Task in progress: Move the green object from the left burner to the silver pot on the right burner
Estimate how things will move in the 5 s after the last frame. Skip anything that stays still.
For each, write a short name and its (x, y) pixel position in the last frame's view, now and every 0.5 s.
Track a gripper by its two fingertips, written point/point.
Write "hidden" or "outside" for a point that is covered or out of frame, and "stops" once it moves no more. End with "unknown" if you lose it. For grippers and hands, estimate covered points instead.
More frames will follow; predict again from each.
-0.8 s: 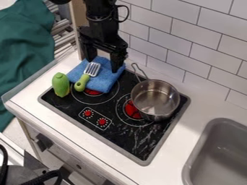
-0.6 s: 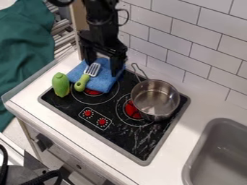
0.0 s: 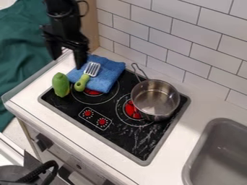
green and yellow toy corn: (61, 85) (61, 85) (62, 84) (63, 82) (65, 80) (65, 80) (65, 80) (65, 80) (65, 80) (64, 74) (84, 64)
black robot gripper: (55, 59)/(79, 69) (45, 69)/(68, 79) (40, 77)/(60, 85) (43, 81)/(56, 86) (46, 85)/(52, 87) (48, 80)/(60, 84) (50, 76)/(69, 81) (52, 73)/(75, 79) (51, 76)/(74, 83) (51, 71)/(71, 77) (72, 61)/(90, 70)

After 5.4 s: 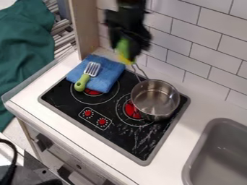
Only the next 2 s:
green and yellow toy corn: (125, 52) (139, 78) (140, 90) (146, 94) (146, 97)
black robot gripper: (114, 48)/(131, 61) (127, 75)/(145, 87) (128, 87)/(146, 99) (133, 91)/(153, 104) (128, 86)/(152, 101)

